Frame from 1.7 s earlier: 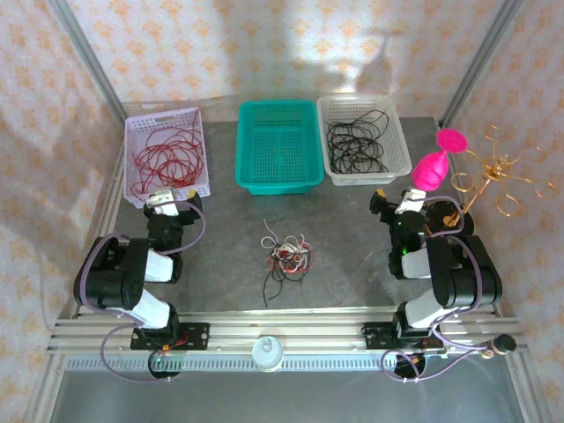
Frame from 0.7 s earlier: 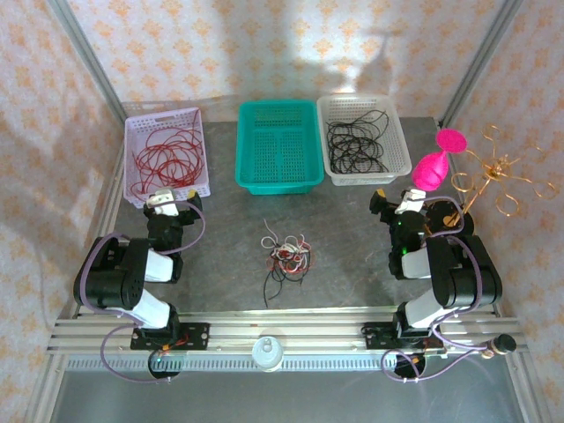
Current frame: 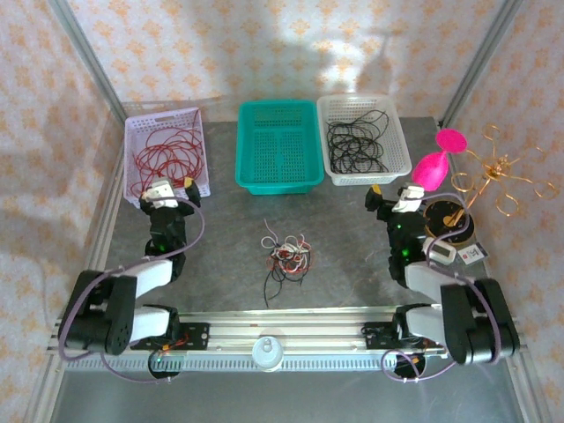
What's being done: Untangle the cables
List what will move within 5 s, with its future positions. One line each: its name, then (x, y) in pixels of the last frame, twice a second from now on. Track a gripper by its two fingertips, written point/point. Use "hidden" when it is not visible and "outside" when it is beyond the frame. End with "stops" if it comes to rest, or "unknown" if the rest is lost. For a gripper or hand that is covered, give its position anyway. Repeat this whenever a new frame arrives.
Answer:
thin white cable: (282, 244) (282, 244) (282, 244) (282, 244) (282, 244) (283, 241) (286, 232) (289, 223) (289, 217) (289, 211) (287, 208)
black cable: (279, 273) (279, 273) (279, 273) (279, 273) (280, 273) (280, 270) (280, 256) (280, 243) (279, 238) (278, 235) (277, 234)
thick white cable: (286, 251) (286, 251) (286, 251) (286, 251) (286, 250) (287, 247) (290, 238) (293, 228) (292, 223) (290, 219) (287, 218)
red cable: (292, 258) (292, 258) (292, 258) (292, 258) (292, 257) (293, 253) (295, 242) (297, 231) (295, 226) (292, 223) (288, 223)
black cable: (285, 271) (285, 271) (285, 271) (286, 270) (286, 270) (286, 267) (286, 254) (286, 241) (285, 236) stops
thin white cable: (294, 252) (294, 252) (294, 252) (294, 252) (295, 252) (295, 249) (297, 239) (298, 229) (296, 224) (293, 221) (290, 220)
robot's left gripper: (153, 189)/(185, 180) (169, 194)/(195, 186) (229, 216)/(249, 218) (240, 219)/(257, 223) (241, 218)/(258, 222) (248, 219)/(264, 225) (276, 210)/(288, 223) (297, 202)/(299, 206) (295, 196)/(295, 196) (296, 192)/(296, 192) (298, 188)/(298, 188)
robot's right gripper: (377, 186)/(409, 191) (361, 195)/(383, 200) (317, 222)/(334, 223) (301, 232)/(313, 232) (295, 234)/(300, 234) (303, 225)/(304, 225) (298, 195)/(298, 195) (291, 190)/(291, 190) (301, 184)/(313, 182) (304, 217)/(311, 209) (293, 218)/(299, 210)

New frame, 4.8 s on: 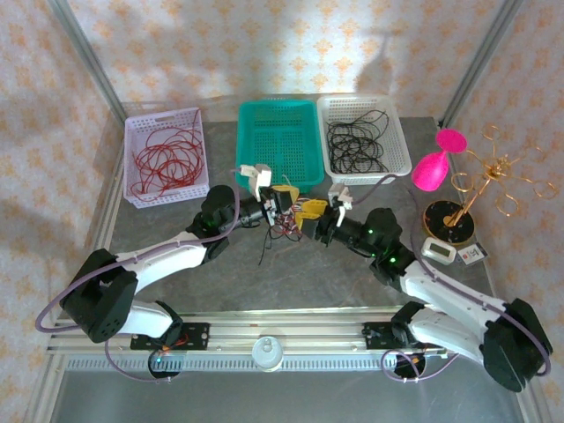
thin white cable: (288, 208) (286, 208) (284, 207) (284, 205) (284, 203) (285, 199) (287, 186) (289, 178) (289, 185) (288, 193) (289, 197)
black cable: (277, 234) (278, 235) (279, 236) (280, 239) (281, 242) (281, 246) (283, 249) (285, 252) stops
thick white cable: (289, 217) (285, 219) (281, 221) (282, 224) (282, 227) (283, 227) (282, 216) (283, 209) (286, 217) (290, 225) (295, 233)
red cable: (290, 221) (286, 225) (281, 229) (284, 229) (287, 230) (291, 231) (298, 239) (304, 245) (306, 244) stops
black cable: (282, 232) (283, 236) (284, 240) (286, 242) (288, 245) (290, 248) (293, 253) (296, 256) (298, 256) stops
thin white cable: (292, 219) (288, 221) (284, 224) (287, 227) (290, 230) (294, 234) (301, 241) (307, 247) stops
robot's left gripper: (298, 190)/(298, 190) (301, 187)/(301, 187) (300, 186)/(300, 186) (294, 162)/(294, 162) (293, 165)/(293, 165) (297, 169)/(297, 169) (292, 156)/(292, 156) (281, 119)/(281, 119) (283, 129)/(283, 129) (295, 155)/(295, 155) (299, 158)/(299, 158)
robot's right gripper: (296, 214)/(302, 206) (290, 211)/(297, 202) (289, 207)/(292, 205) (302, 229)/(311, 226) (298, 215)/(312, 203) (284, 187)/(297, 183) (292, 206)/(307, 206) (300, 222)/(317, 222) (297, 219)/(318, 209) (283, 185)/(301, 170) (275, 206)/(282, 200)

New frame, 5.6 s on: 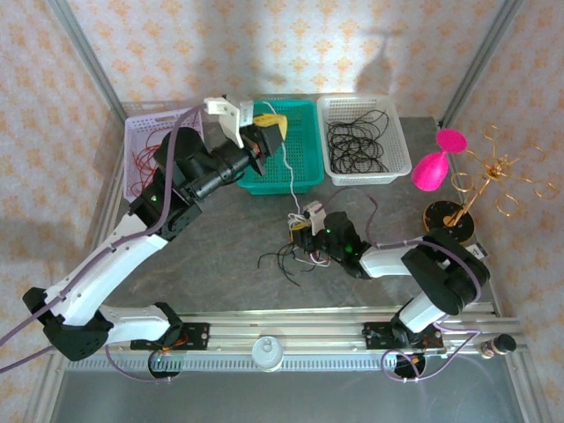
thin white cable: (292, 182) (286, 168) (274, 158) (269, 157) (267, 149) (240, 142) (235, 148) (257, 153) (280, 158) (288, 159) (286, 159)
thick white cable: (308, 244) (309, 246) (312, 248) (314, 250) (307, 253) (297, 256) stops
thin white cable: (311, 247) (311, 247) (311, 242) (310, 236) stops
robot's left gripper: (284, 118)/(284, 118) (261, 77)/(261, 77) (223, 15)/(223, 15) outside (251, 34)/(251, 34) (244, 29)/(244, 29) (239, 6)/(239, 6) outside (285, 21)/(285, 21) (292, 112)/(292, 112) (266, 147)/(278, 146)
robot's right gripper: (292, 230)/(296, 227) (298, 228)/(305, 225) (304, 228)/(312, 225) (306, 228)/(318, 223) (294, 205)/(312, 193) (262, 201)/(274, 192) (272, 198)/(281, 192) (305, 202)/(317, 198) (315, 210)/(326, 208) (325, 219)/(338, 219) (333, 227)/(348, 229)

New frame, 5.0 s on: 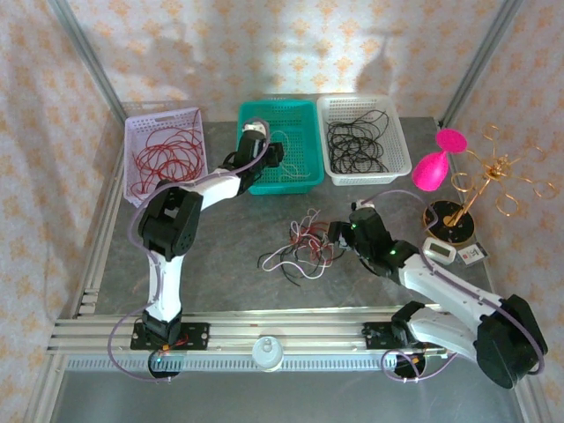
black cable: (290, 252) (290, 252) (290, 252) (290, 252) (290, 252) (289, 244) (282, 229) (288, 199) (298, 165) (284, 166) (289, 160)
thick white cable: (297, 256) (297, 256) (297, 256) (297, 256) (297, 256) (294, 260) (288, 270) (284, 272) stops
red cable: (311, 239) (311, 239) (311, 239) (311, 239) (311, 238) (308, 243) (294, 249) (286, 248) (282, 247) (282, 244) (285, 243)
black cable: (308, 254) (308, 254) (308, 254) (308, 254) (308, 254) (305, 259) (294, 269) (291, 269) (289, 266) stops
thin white cable: (310, 233) (310, 233) (310, 233) (310, 233) (310, 233) (308, 238) (297, 249) (290, 250) stops
robot's left gripper: (266, 147)/(278, 146) (254, 164)/(271, 165) (238, 238)/(250, 237) (251, 260)/(261, 260) (254, 263)/(261, 263) (260, 236)/(260, 236) (257, 198)/(257, 198) (259, 177)/(259, 177) (242, 122)/(242, 122) (245, 106)/(245, 106) (262, 133)/(262, 133)
robot's right gripper: (333, 227)/(348, 229) (323, 220)/(334, 220) (319, 237)/(329, 237) (321, 240)/(331, 241) (322, 239)/(332, 240) (316, 233)/(327, 233) (276, 219)/(284, 205) (251, 216)/(257, 207) (272, 232)/(278, 228) (286, 230)/(296, 226) (314, 189)/(332, 179)

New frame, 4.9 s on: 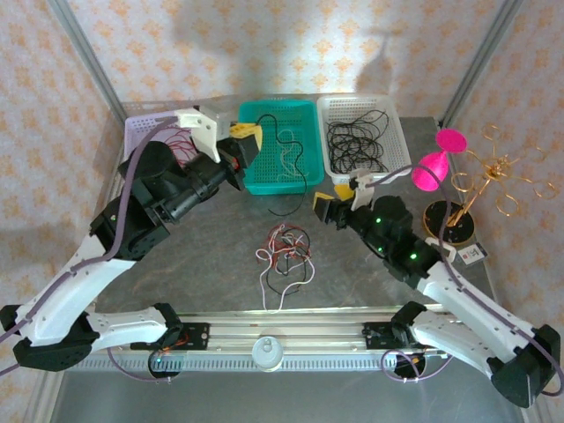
black cable: (287, 154) (296, 181) (296, 179) (316, 153) (367, 100) (374, 103) (367, 121) (361, 140) (359, 144) stops
robot's left gripper: (257, 127)/(257, 127) (269, 144)/(269, 144) (263, 146)/(263, 146) (240, 160)/(263, 169) (237, 188)/(260, 196) (237, 203)/(258, 210) (240, 210)/(261, 216) (246, 217)/(265, 222) (245, 232)/(262, 235) (244, 273)/(258, 272) (252, 286)/(267, 285)
robot's right gripper: (316, 195)/(335, 188) (278, 177)/(290, 155) (287, 178)/(287, 176) (307, 154)/(308, 153) (375, 89)/(377, 89) (365, 125)/(366, 125) (359, 150)/(362, 150) (355, 141)/(369, 141) (340, 140)/(355, 139) (331, 208)/(341, 207) (334, 208)/(343, 207)

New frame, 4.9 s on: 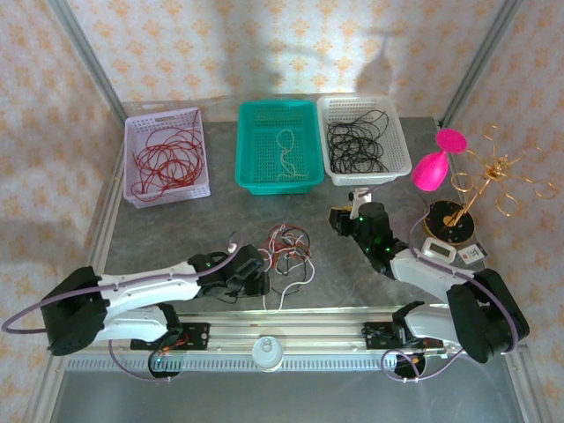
thick white cable: (282, 272) (282, 272) (282, 272) (281, 272) (282, 268) (277, 245) (271, 221) (266, 198) (265, 185) stops
robot's left gripper: (250, 287)/(265, 285) (255, 287)/(268, 286) (253, 289)/(265, 289) (255, 290)/(261, 290) (259, 272)/(259, 272) (241, 240)/(241, 240) (240, 213)/(240, 213) (238, 190)/(238, 190) (236, 173)/(236, 173) (235, 164)/(235, 164) (240, 169)/(240, 169)
robot's right gripper: (333, 210)/(343, 209) (337, 208)/(347, 207) (339, 209)/(348, 209) (339, 209)/(348, 209) (338, 210)/(348, 210) (338, 206)/(349, 206) (302, 204)/(311, 197) (270, 227)/(275, 214) (270, 227)/(274, 215) (293, 213)/(298, 204) (287, 203)/(289, 189)

